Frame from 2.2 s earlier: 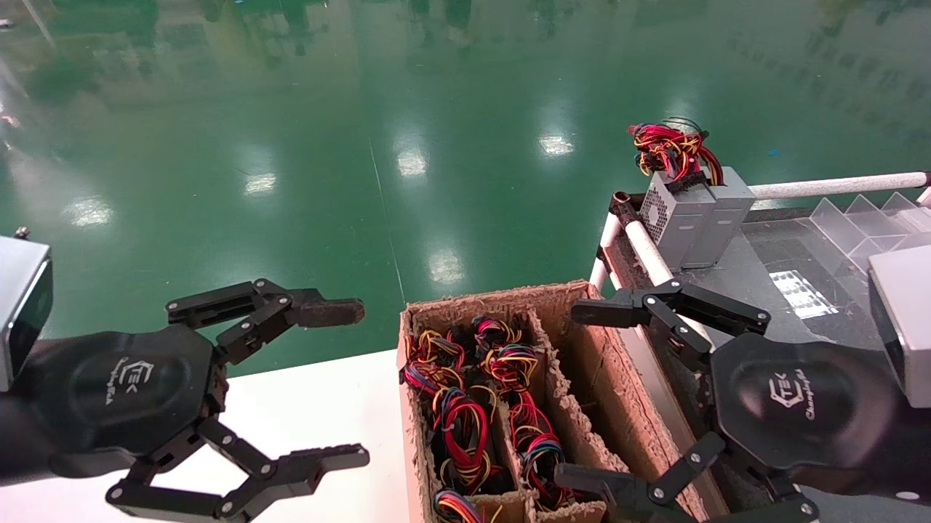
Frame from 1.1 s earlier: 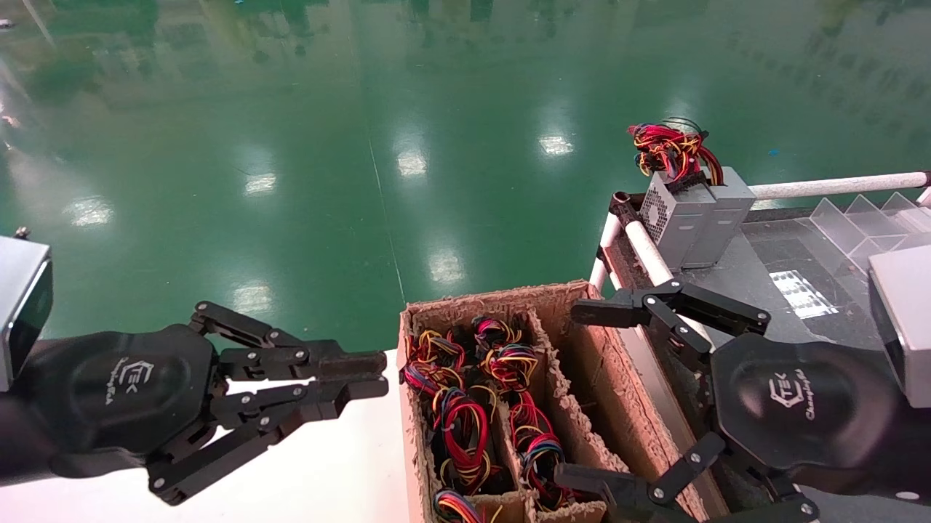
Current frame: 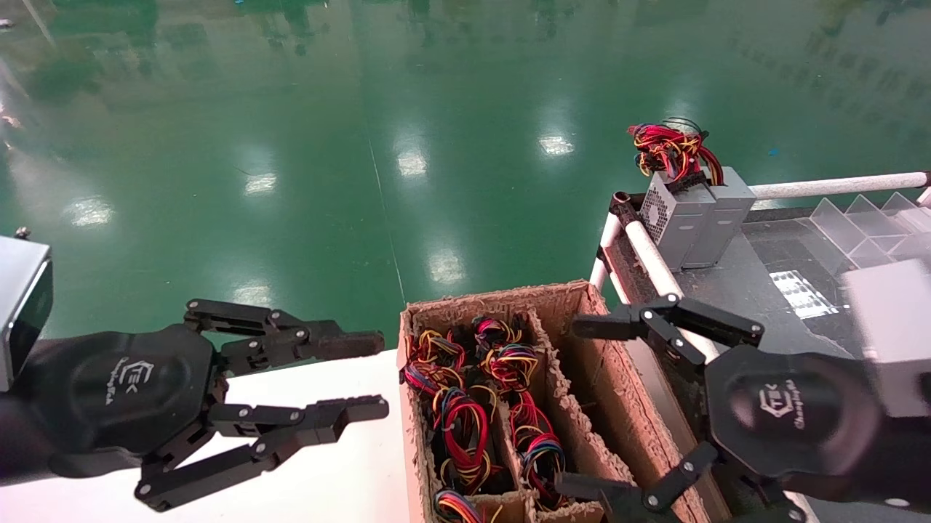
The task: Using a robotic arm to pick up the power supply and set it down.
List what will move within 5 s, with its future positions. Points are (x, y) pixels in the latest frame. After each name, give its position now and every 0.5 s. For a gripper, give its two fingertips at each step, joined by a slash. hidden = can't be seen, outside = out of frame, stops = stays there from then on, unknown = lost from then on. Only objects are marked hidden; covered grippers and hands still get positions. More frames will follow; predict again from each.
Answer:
gray power supply with colored cables: hidden hidden hidden hidden (531, 520) (550, 513) (607, 457) (656, 331) (732, 229) (815, 233) (809, 237)
robot's left gripper: (385, 394)/(385, 358) (375, 429)/(376, 331) (358, 460)/(362, 311) (353, 468)/(358, 306) stops
robot's right gripper: (562, 477)/(572, 358) outside/(559, 485) outside outside outside (549, 510)/(549, 496) (598, 350)/(601, 338) (672, 189)/(676, 177) (779, 101)/(786, 90) (855, 107)/(863, 98) (855, 122)/(862, 114)

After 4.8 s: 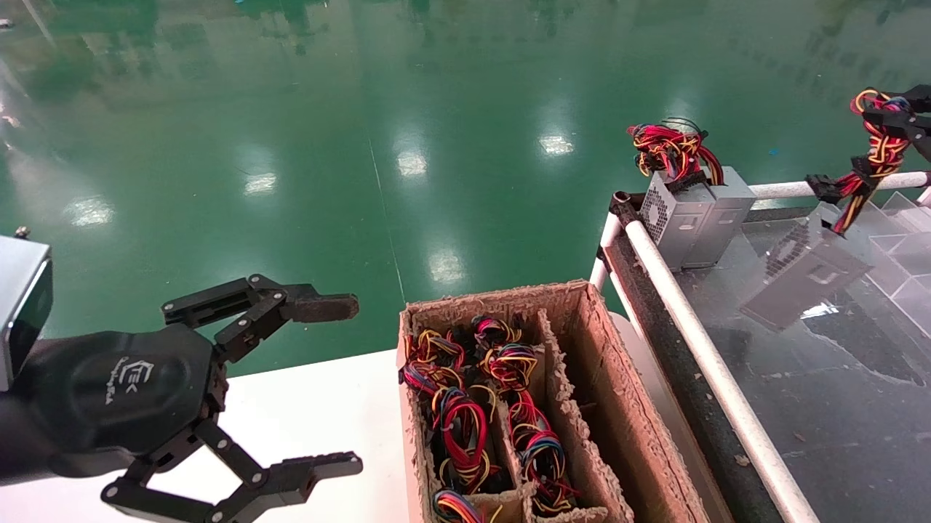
gray power supply with colored cables: (823, 240) (788, 232) (784, 218) (785, 202) (785, 187) (783, 180) (777, 188) (771, 196) (763, 198) (756, 196) (755, 195)
robot's right gripper: (862, 117)/(870, 109) (836, 121)/(843, 113) (808, 106)/(813, 99) (809, 93)/(815, 86) (820, 85)/(826, 78) (800, 72)/(806, 65) (820, 85)/(826, 78) (796, 97)/(800, 90) (752, 96)/(756, 89) (747, 100)/(751, 93) (746, 98)/(757, 81)

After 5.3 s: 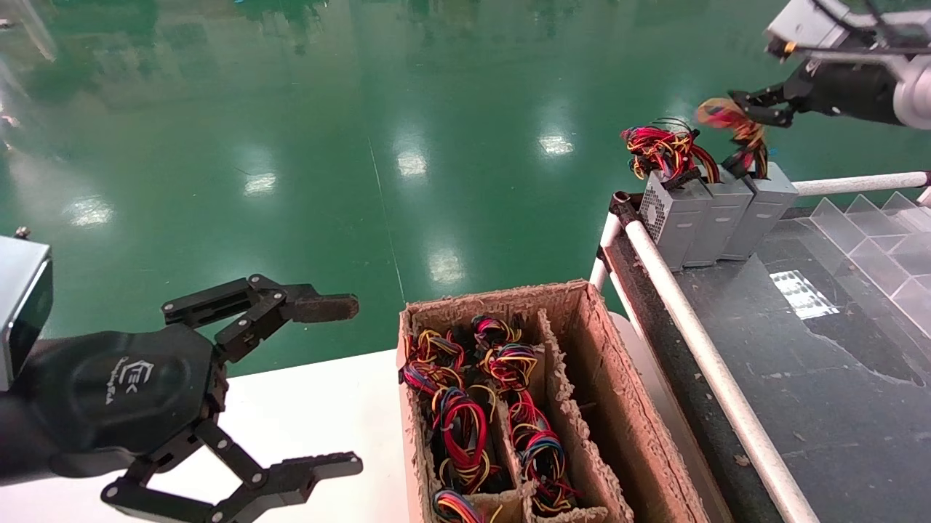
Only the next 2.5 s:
robot's right gripper: (736, 93)/(759, 65) (720, 32)/outside (703, 31)/outside (667, 86)/(718, 39) (615, 195)/(652, 133) (569, 390)/(585, 285)

